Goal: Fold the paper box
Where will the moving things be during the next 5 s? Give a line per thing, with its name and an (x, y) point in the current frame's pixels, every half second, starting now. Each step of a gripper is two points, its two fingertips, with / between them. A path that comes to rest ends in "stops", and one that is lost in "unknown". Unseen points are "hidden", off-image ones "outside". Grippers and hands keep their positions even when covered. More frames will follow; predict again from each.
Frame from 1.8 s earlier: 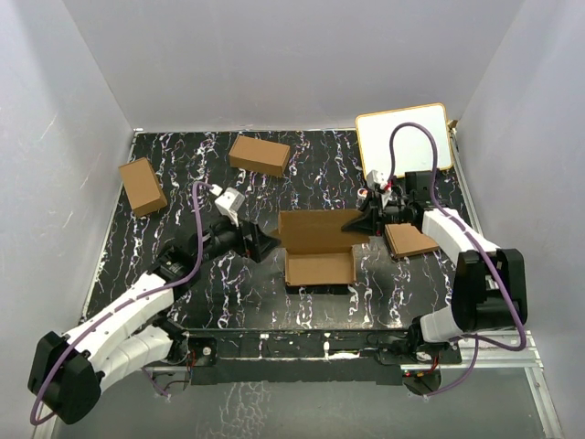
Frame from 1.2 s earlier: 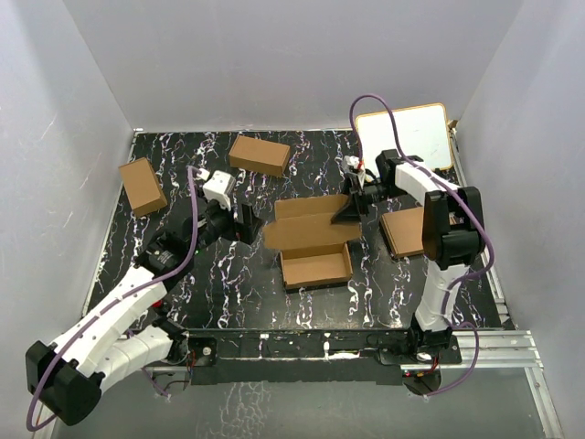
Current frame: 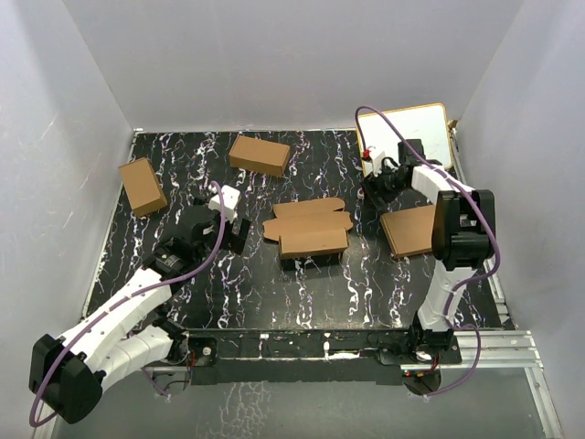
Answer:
brown cardboard box with hinged lid: (310, 230) (310, 230) (310, 230) (310, 230) (310, 230) (310, 230) (311, 236) (313, 241) stops
small round white and orange trinket: (363, 193) hidden hidden hidden (338, 202) (323, 221) (321, 237) (321, 256) (323, 272) stops
robot's left gripper: (215, 216)/(245, 230) (215, 216)/(245, 230) (215, 216)/(245, 230) (214, 216)/(245, 229) (214, 216)/(245, 229) (214, 216)/(245, 230) (214, 216)/(245, 230) (214, 216)/(244, 230) (214, 217)/(245, 231) (232, 220)/(261, 227) (241, 217)/(263, 212)
robot's right gripper: (364, 207)/(376, 196) (361, 205)/(373, 195) (363, 200)/(366, 196) (358, 201)/(361, 197) (337, 211)/(338, 206) (327, 228)/(327, 223) (325, 243)/(324, 237) (325, 262)/(323, 256) (326, 269)/(322, 254) (334, 243)/(336, 226) (351, 218)/(362, 210)

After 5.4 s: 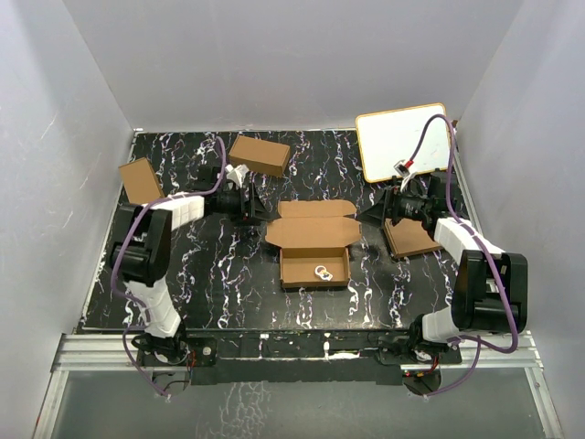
brown cardboard box with hinged lid: (314, 244) (314, 244) (314, 244) (313, 241) (313, 241) (309, 229) (305, 215) (302, 212) (304, 206) (303, 208) (304, 212)
small round white and orange trinket: (323, 273) (323, 273) (323, 273) (320, 272) (320, 272) (320, 259) (319, 243) (314, 241) (315, 233) stops
robot's left gripper: (261, 223)/(273, 219) (271, 228)/(275, 226) (277, 228)/(279, 227) (278, 224)/(278, 223) (278, 223)/(278, 223) (270, 220)/(271, 220) (271, 206)/(273, 206) (267, 202)/(269, 202) (269, 193)/(271, 193) (269, 197)/(271, 197) (271, 201)/(272, 201)
robot's right gripper: (356, 216)/(366, 211) (356, 219)/(365, 214) (356, 219)/(365, 216) (357, 214)/(365, 213) (352, 222)/(354, 221) (344, 214)/(344, 213) (333, 196)/(334, 195) (331, 205)/(332, 204) (331, 196)/(333, 195) (331, 197)/(332, 196) (333, 201)/(334, 200)

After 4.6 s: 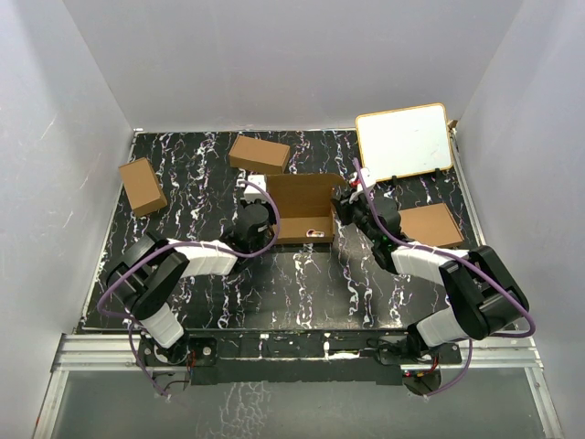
brown cardboard box with hinged lid: (303, 209) (304, 213) (305, 216) (305, 219) (305, 223) (305, 228) (305, 232) stops
robot's left gripper: (270, 198)/(271, 198) (272, 202)/(273, 202) (272, 205)/(274, 205) (274, 209)/(275, 209) (274, 212)/(276, 212) (273, 219)/(275, 219) (273, 222)/(275, 222) stops
robot's right gripper: (332, 198)/(333, 197) (334, 202)/(335, 201) (335, 205)/(336, 204) (335, 211)/(338, 210) (335, 216)/(337, 215) (333, 221)/(335, 220) (334, 229)/(338, 227) (337, 228)/(345, 223) (342, 241)/(350, 222) (324, 243)/(327, 220) (321, 229)/(322, 223)

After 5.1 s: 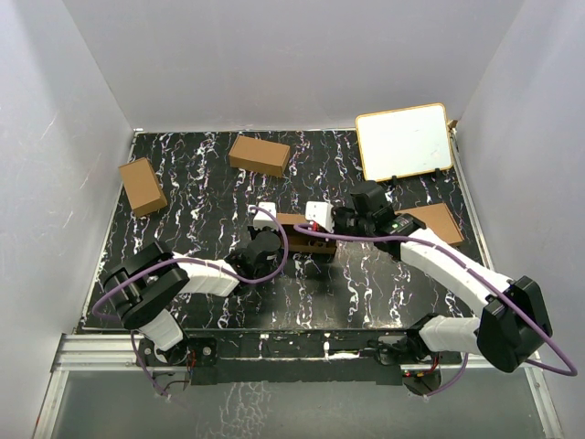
brown cardboard box with hinged lid: (305, 234) (305, 235) (305, 235) (305, 236) (306, 237) (308, 237) (309, 238) (307, 240) (306, 241) (301, 244) (296, 250)
robot's left gripper: (273, 226)/(275, 226) (266, 227)/(280, 229) (255, 233)/(276, 241) (267, 204)/(282, 206) (286, 229)/(297, 232) (287, 229)/(297, 231) (288, 230)/(298, 232) (289, 231)/(300, 233) stops
robot's right gripper: (322, 229)/(322, 225) (326, 232)/(326, 230) (325, 236)/(325, 233) (324, 237)/(324, 234) (323, 245)/(323, 235) (340, 230)/(344, 213) (360, 218)/(361, 218) (336, 234)/(337, 234) (338, 234)/(338, 234) (331, 241)/(331, 241) (345, 230)/(346, 230)

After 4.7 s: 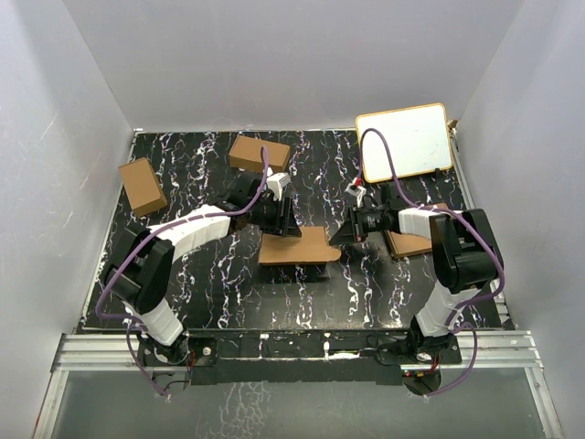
robot's left gripper: (291, 233)/(301, 235) (289, 237)/(299, 239) (288, 241)/(298, 242) (283, 231)/(296, 233) (259, 251)/(272, 251) (257, 253)/(270, 253) (253, 245)/(268, 246) (247, 250)/(263, 249) (245, 254)/(262, 251) (245, 264)/(262, 256) (242, 270)/(249, 249)
robot's right gripper: (329, 242)/(330, 241) (338, 230)/(339, 229) (318, 252)/(318, 251) (317, 251)/(318, 249) (318, 251)/(319, 248) (325, 254)/(326, 251) (311, 271)/(310, 247) (304, 265)/(303, 241) (304, 261)/(303, 239) stops

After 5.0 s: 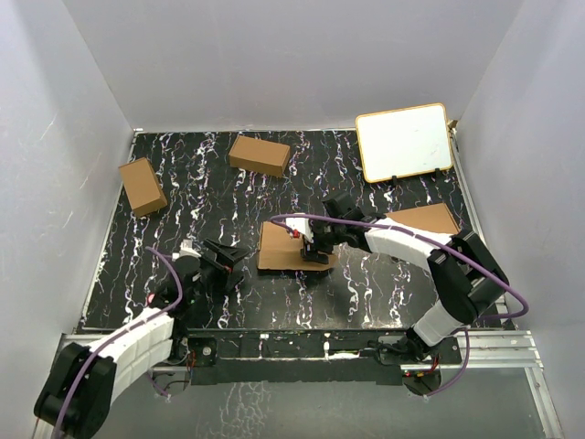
robot's left gripper: (243, 271)/(249, 249) (252, 273)/(253, 247) (256, 267)/(253, 240) (261, 264)/(257, 239) (250, 260)/(248, 245) (244, 260)/(248, 243) (263, 243)/(264, 243) (274, 249)/(275, 249) (271, 246)/(273, 245) (262, 246)/(278, 233) (267, 241)/(274, 232)

